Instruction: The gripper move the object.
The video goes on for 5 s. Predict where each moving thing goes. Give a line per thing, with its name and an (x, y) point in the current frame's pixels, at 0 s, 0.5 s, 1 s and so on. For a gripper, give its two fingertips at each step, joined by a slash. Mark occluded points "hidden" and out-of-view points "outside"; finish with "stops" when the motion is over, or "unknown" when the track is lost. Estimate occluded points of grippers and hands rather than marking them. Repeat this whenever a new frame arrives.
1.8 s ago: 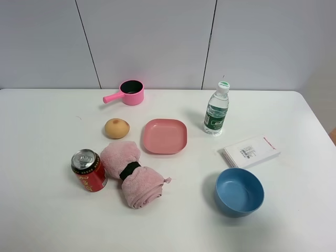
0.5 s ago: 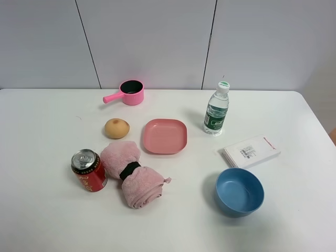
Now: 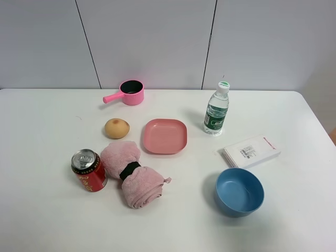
black robot gripper: outside (3, 145)/(5, 134) (34, 141)/(38, 132) (61, 144)/(67, 136) (76, 158)/(83, 152) (86, 164)/(93, 157) (88, 165)/(94, 158) (92, 170)/(96, 158) (95, 176)/(98, 159) (98, 181)/(101, 162) (94, 180)/(99, 163)

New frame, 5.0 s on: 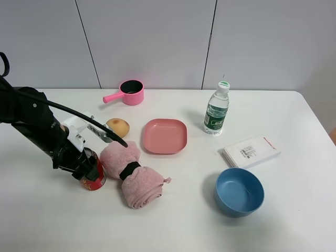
red drink can: (89, 169) (86, 156) (126, 140) (160, 147) (193, 132) (214, 137) (195, 113) (175, 91) (159, 113) (158, 120) (160, 124)
black robot gripper: (94, 180)/(99, 163) (93, 167)/(97, 149) (129, 157)/(135, 135) (161, 166)/(166, 143) (201, 149)/(196, 128) (227, 156)/(214, 134) (205, 126)/(193, 111) (183, 99)/(173, 90) (167, 120)/(156, 112) (167, 110)/(158, 103) (170, 94)/(163, 88)

